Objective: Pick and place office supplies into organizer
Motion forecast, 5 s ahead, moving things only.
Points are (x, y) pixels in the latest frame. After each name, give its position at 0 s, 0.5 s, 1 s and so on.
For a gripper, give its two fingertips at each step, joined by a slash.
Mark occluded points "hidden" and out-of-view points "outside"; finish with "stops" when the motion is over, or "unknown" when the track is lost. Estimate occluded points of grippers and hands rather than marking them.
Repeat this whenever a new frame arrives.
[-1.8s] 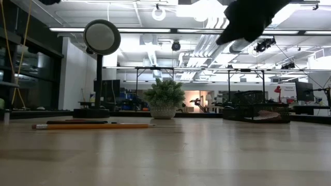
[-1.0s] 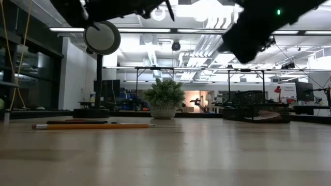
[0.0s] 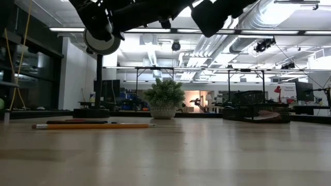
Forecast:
robot's left gripper: outside outside outside (197, 5)/(197, 3) (200, 28)/(200, 26) (200, 28)/(200, 27) (200, 30)/(199, 29) (200, 31)/(200, 30) (200, 30)/(200, 30) (197, 33)/(196, 33) (160, 46)/(157, 45)
robot's right gripper: (201, 24)/(209, 18) (189, 22)/(197, 17) (191, 18)/(193, 17) (196, 14)/(198, 13) (217, 4)/(218, 3) (243, 46)/(244, 45) (244, 81)/(245, 81) (247, 92)/(248, 92) (244, 92)/(248, 92) (220, 76)/(224, 76) (207, 72)/(208, 74)

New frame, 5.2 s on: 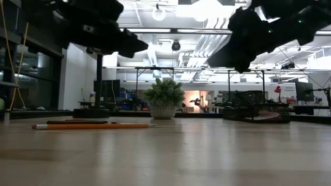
red and black scissors: (95, 122) (95, 122) (95, 122) (95, 122) (95, 122) (98, 122) (98, 122) (97, 122) (97, 122) (101, 122) (115, 122)
robot's left gripper: (147, 46)/(144, 45) (121, 71)/(117, 71) (101, 94)/(97, 96) (77, 104)/(72, 106) (74, 113)/(69, 115) (71, 121)/(65, 123) (80, 118)/(65, 124) (81, 121)/(66, 127) (75, 126)/(67, 129) (75, 126)/(71, 128) (92, 114)/(88, 116)
robot's right gripper: (207, 62)/(207, 65) (185, 88)/(184, 89) (121, 98)/(123, 97) (105, 104)/(108, 102) (105, 104)/(107, 102) (105, 104)/(107, 103) (105, 104)/(107, 102) (105, 104)/(107, 102) (103, 104)/(105, 102) (103, 99)/(105, 97) (129, 46)/(131, 44)

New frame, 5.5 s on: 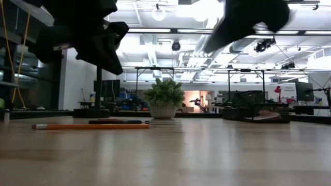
red and black scissors: (129, 122) (129, 122) (130, 122) (131, 122) (140, 114) (158, 87) (180, 45) (197, 13) (202, 34) (213, 51) (221, 52)
robot's left gripper: (120, 73)/(120, 74) (101, 84)/(95, 85) (104, 118)/(99, 119) (103, 127)/(99, 128) (106, 126)/(105, 127) (133, 85)/(133, 85) (163, 32)/(163, 32) (171, 21)/(171, 21) (176, 44)/(176, 44) (195, 40)/(194, 40) (202, 44)/(202, 44)
robot's right gripper: (206, 51)/(206, 48) (218, 40)/(219, 38) (216, 45)/(217, 42) (216, 44)/(216, 42) (215, 43)/(216, 40) (221, 42)/(222, 40) (227, 48)/(228, 45) (229, 39)/(230, 37) (229, 59)/(230, 57) (270, 104)/(270, 104) (264, 112)/(264, 112)

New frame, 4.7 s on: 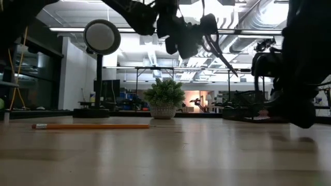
red and black scissors: (218, 54) (222, 50) (227, 51) (234, 57) (241, 67) (243, 69) (240, 70) (236, 72) (232, 73) (237, 81) (240, 86)
robot's left gripper: (201, 44)/(201, 44) (204, 44)/(204, 44) (210, 40)/(210, 40) (218, 43)/(218, 43) (226, 56)/(226, 56) (229, 58)/(229, 58) (228, 55)/(228, 55) (218, 56)/(218, 56) (217, 60)/(217, 60) (223, 70)/(223, 70) (229, 75)/(226, 76)
robot's right gripper: (269, 114)/(269, 114) (262, 112)/(262, 112) (253, 114)/(253, 114) (247, 113)/(247, 113) (246, 114)/(246, 114) (243, 112)/(243, 112) (243, 112)/(243, 112) (241, 110)/(241, 110) (237, 108)/(237, 108) stops

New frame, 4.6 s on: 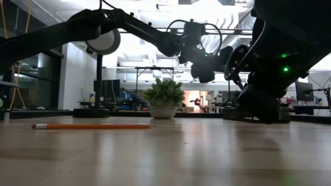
red and black scissors: (237, 82) (241, 87) (242, 93) (243, 95) stops
robot's left gripper: (225, 71)/(225, 71) (231, 73)/(227, 75) (227, 49)/(219, 54) (199, 31)/(195, 36) outside (195, 39)/(195, 39) (156, 53)/(156, 53) (120, 28)/(120, 28) (86, 35)/(86, 35) (55, 76)/(54, 76) (47, 83)/(47, 83)
robot's right gripper: (238, 109)/(238, 109) (237, 109)/(237, 109) (237, 110)/(237, 110) (238, 110)/(238, 110) (244, 111)/(244, 111) (243, 108)/(243, 108) (224, 106)/(224, 106) (179, 101)/(179, 101) (161, 93)/(161, 94) (160, 93)/(160, 93) (164, 94)/(164, 94)

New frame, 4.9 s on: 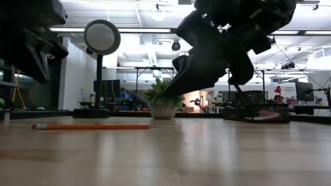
orange pencil: (94, 126) (94, 126) (94, 126) (94, 126) (94, 126) (94, 126) (94, 126) (94, 126) (94, 126) (97, 119) (111, 85)
robot's left gripper: (45, 82)/(45, 82) (39, 104)/(38, 104) (26, 105)/(26, 105) (23, 116)/(23, 116) (31, 115)/(20, 115) (33, 114)/(23, 113) (32, 117)/(23, 116) (46, 128)/(38, 129) (39, 134)/(36, 134) (45, 123)/(45, 123) (61, 91)/(61, 91)
robot's right gripper: (164, 94)/(164, 94) (161, 92)/(161, 92) (160, 91)/(160, 91) (160, 91)/(160, 91) (161, 91)/(160, 91) (161, 91)/(161, 90) (161, 91)/(161, 91) (161, 90)/(161, 90) (161, 90)/(161, 90) (161, 90)/(160, 90) (162, 46)/(162, 45)

